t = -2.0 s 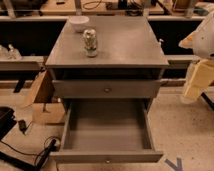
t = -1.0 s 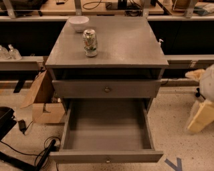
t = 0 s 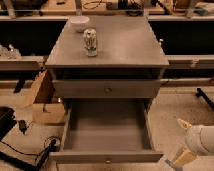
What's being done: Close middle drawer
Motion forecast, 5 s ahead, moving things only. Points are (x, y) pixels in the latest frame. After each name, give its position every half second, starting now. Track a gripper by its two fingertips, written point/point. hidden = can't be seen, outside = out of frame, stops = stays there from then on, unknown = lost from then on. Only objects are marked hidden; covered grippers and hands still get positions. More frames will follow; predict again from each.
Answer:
gray wooden drawer with knob: (107, 132) (107, 132) (107, 132) (107, 132) (107, 132) (107, 130) (107, 129) (107, 127) (107, 126) (107, 124) (107, 122)
robot gripper: (178, 120)/(173, 165) (170, 134)/(167, 167) (162, 149)/(162, 169) (154, 162)/(155, 170) (145, 170)/(146, 170) (139, 163)/(140, 166) (134, 160)/(134, 163) (131, 155)/(132, 159) (131, 154)/(131, 158) (129, 150)/(130, 153) (129, 145)/(129, 148)

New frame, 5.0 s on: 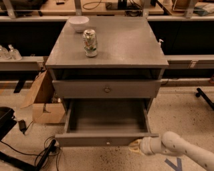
gray wooden drawer with knob: (107, 122) (107, 118) (107, 117) (107, 116) (107, 115) (107, 114) (107, 112) (107, 110) stops
robot gripper: (129, 145)/(129, 148) (127, 140)/(127, 143) (126, 137)/(126, 140) (124, 133)/(124, 136) (123, 132)/(124, 134) (123, 131)/(124, 134) (123, 129)/(123, 131) (122, 126)/(123, 128) (122, 126)/(123, 128) (122, 125)/(122, 131) (122, 121)/(121, 138)

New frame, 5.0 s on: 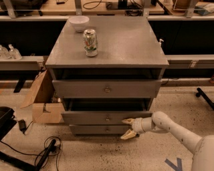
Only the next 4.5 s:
robot gripper: (122, 121)/(121, 138) (123, 120)/(124, 144) (121, 119)/(122, 136) (120, 119)/(120, 127) (120, 118)/(120, 123) (122, 120)/(123, 122) (131, 125)/(131, 127) (144, 131)/(145, 134) (153, 134)/(154, 138) (163, 138)/(164, 141)

